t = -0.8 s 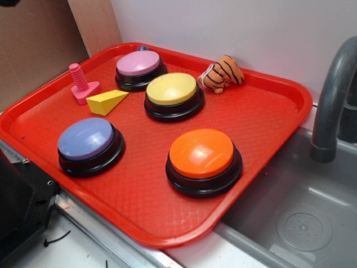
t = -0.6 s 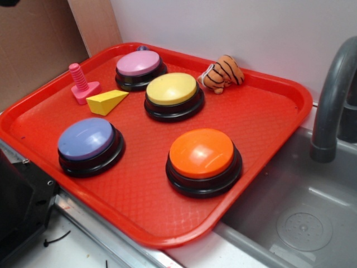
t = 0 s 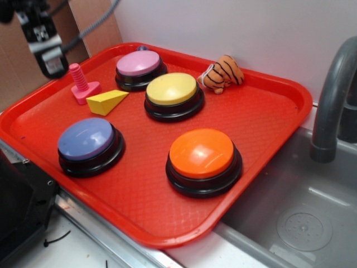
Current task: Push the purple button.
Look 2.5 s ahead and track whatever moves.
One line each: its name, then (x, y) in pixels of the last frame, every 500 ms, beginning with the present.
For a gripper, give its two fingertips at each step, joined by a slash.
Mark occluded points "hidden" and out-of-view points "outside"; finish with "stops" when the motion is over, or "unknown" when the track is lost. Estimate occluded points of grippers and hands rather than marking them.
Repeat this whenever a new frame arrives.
robot's right gripper: (53, 48)/(62, 65) (73, 87)/(78, 109) (79, 110)/(86, 136) (98, 118)/(105, 145) (90, 113)/(96, 140) (76, 96)/(81, 124)

